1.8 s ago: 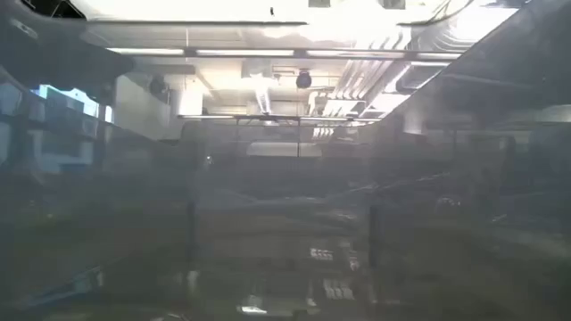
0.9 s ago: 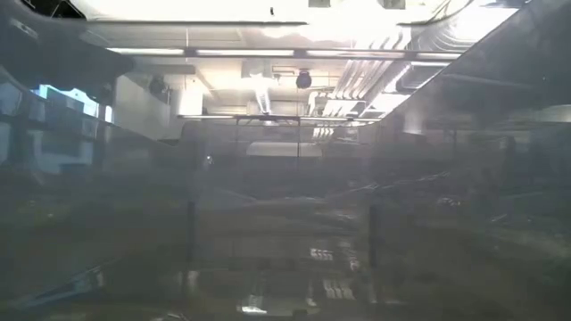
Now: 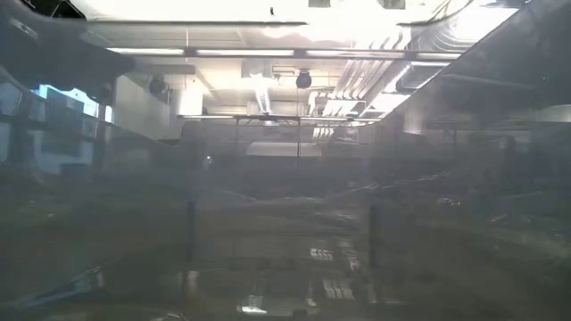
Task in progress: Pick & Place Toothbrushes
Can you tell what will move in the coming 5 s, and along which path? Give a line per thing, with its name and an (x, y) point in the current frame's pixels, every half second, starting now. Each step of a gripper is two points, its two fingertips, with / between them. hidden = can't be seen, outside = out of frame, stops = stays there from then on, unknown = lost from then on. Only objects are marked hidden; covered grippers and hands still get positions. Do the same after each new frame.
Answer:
robot's left gripper: (134, 73)/(134, 73) (134, 73)/(134, 73) (133, 73)/(133, 73) (133, 73)/(133, 73) (134, 71)/(134, 71) (134, 69)/(134, 69) (134, 73)/(134, 73) (140, 74)/(140, 74) (147, 73)/(147, 73) stops
robot's right gripper: (434, 100)/(434, 100) (434, 100)/(434, 101) (434, 100)/(434, 100) (434, 100)/(434, 100) (434, 100)/(434, 100) (433, 96)/(433, 96) (433, 92)/(433, 92) (434, 79)/(434, 79) (427, 71)/(427, 71) (403, 57)/(403, 57) (386, 44)/(386, 44)

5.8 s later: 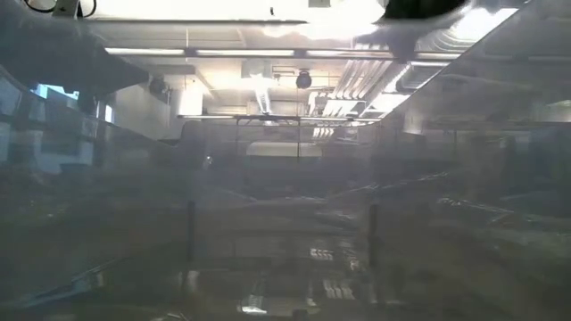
robot's right gripper: (355, 44)/(355, 45) (360, 77)/(361, 77) (389, 103)/(389, 103) (454, 132)/(454, 132) (474, 150)/(475, 151) (472, 177)/(497, 176) (463, 187)/(487, 186) (473, 202)/(499, 202) (469, 201)/(483, 201) (476, 201)/(476, 201) (472, 193)/(472, 193)

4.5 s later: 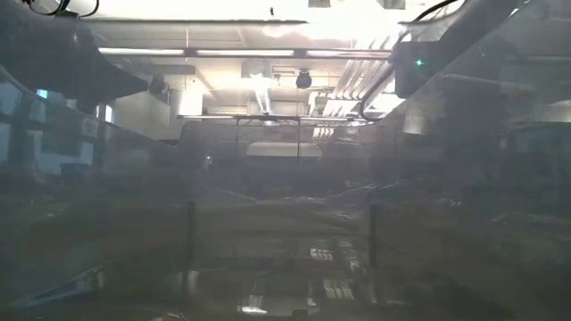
robot's right gripper: (476, 201)/(476, 201) (472, 193)/(472, 193) (441, 145)/(441, 145) (404, 98)/(404, 98) (377, 60)/(377, 60) (364, 63)/(364, 63) (358, 77)/(358, 77) (364, 122)/(365, 122) (379, 154)/(379, 154) (384, 172)/(384, 172) (382, 174)/(385, 174)

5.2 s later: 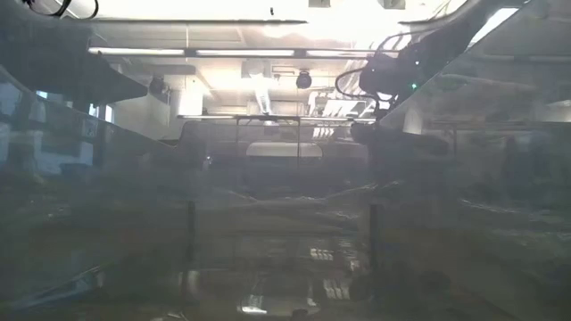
robot's right gripper: (378, 170)/(387, 172) (374, 113)/(380, 115) (367, 70)/(371, 73) (368, 70)/(371, 73) (355, 62)/(357, 66) (399, 110)/(400, 113) (408, 130)/(408, 132) (399, 164)/(398, 165) (392, 189)/(390, 189) (387, 191)/(386, 190) (382, 174)/(381, 174)

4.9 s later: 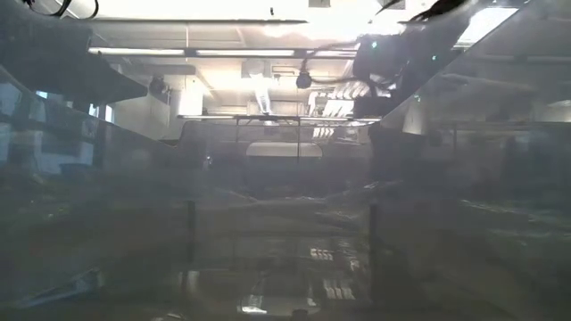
robot's right gripper: (382, 183)/(381, 182) (365, 147)/(364, 147) (360, 163)/(359, 163) (351, 164)/(351, 162) (364, 176)/(363, 173) (359, 182)/(358, 180) (352, 187)/(351, 182) (360, 191)/(358, 186) (358, 180)/(358, 180) (352, 72)/(352, 72) (360, 2)/(361, 3)

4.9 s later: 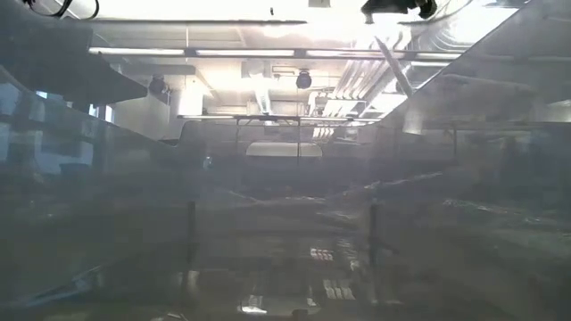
toothbrush: (391, 61) (371, 47) (350, 49) (319, 53) (313, 54) (312, 55) (313, 57) (313, 58) (306, 61) (290, 65) (286, 67)
robot's left gripper: (148, 92)/(148, 92) (149, 74)/(149, 74) (149, 54)/(149, 54) (163, 56)/(163, 56) (205, 71)/(205, 71) (246, 79)/(246, 79) (284, 64)/(284, 64) (287, 70)/(288, 66) (287, 72)/(288, 59) (287, 73)/(288, 60) (299, 77)/(300, 63)
robot's right gripper: (361, 10)/(362, 11) outside (330, 8)/(331, 8) (310, 9)/(311, 10) (309, 5)/(309, 5) (305, 7)/(306, 7) (306, 7)/(306, 7) (305, 9)/(305, 9) (297, 16)/(297, 17) (290, 16)/(290, 16) (288, 17)/(288, 18)

